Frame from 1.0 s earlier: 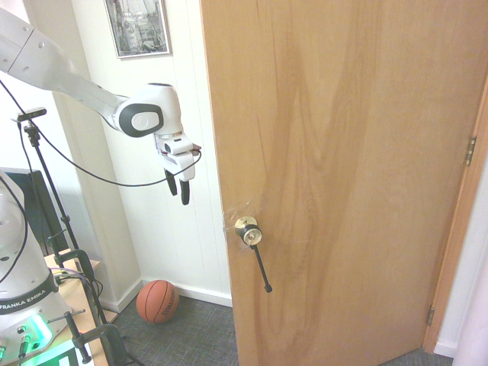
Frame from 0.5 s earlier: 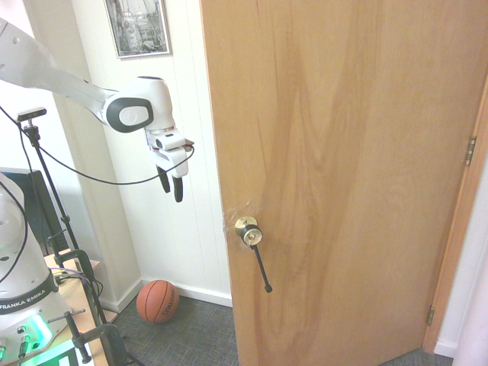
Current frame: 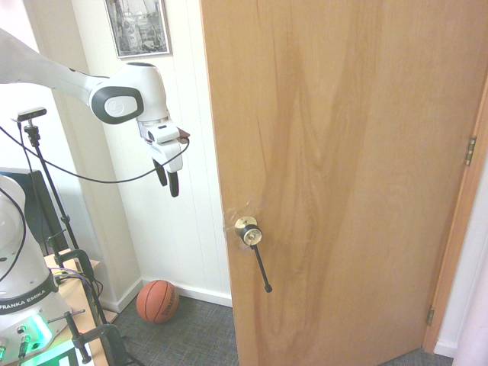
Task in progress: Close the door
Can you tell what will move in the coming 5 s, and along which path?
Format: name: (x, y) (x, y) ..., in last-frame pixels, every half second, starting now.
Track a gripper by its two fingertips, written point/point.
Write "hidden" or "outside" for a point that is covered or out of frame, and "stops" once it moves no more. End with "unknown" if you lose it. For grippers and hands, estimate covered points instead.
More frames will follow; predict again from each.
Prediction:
wooden door: (339, 175) (339, 175) (339, 175) (339, 175) (339, 175) (337, 173) (341, 164) (344, 158) stops
gripper: (177, 195)/(166, 184) (180, 197)/(172, 184) (189, 213)/(184, 194) (217, 218)/(214, 194) (260, 204)/(254, 181) (262, 192)/(254, 172) (265, 160)/(256, 145) (259, 146)/(249, 135) (252, 142)/(240, 132) (236, 155)/(225, 144) (240, 142)/(233, 134)

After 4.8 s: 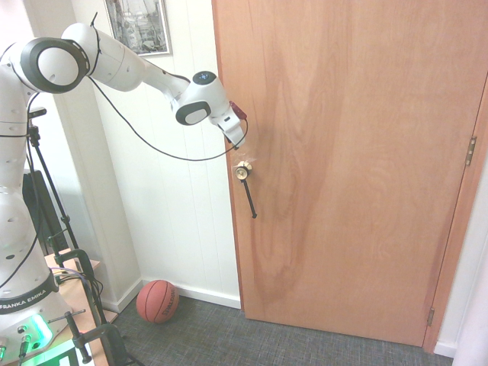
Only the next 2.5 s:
gripper: (238, 149)/(229, 140) (241, 137)/(237, 132) (239, 125)/(239, 125) stops

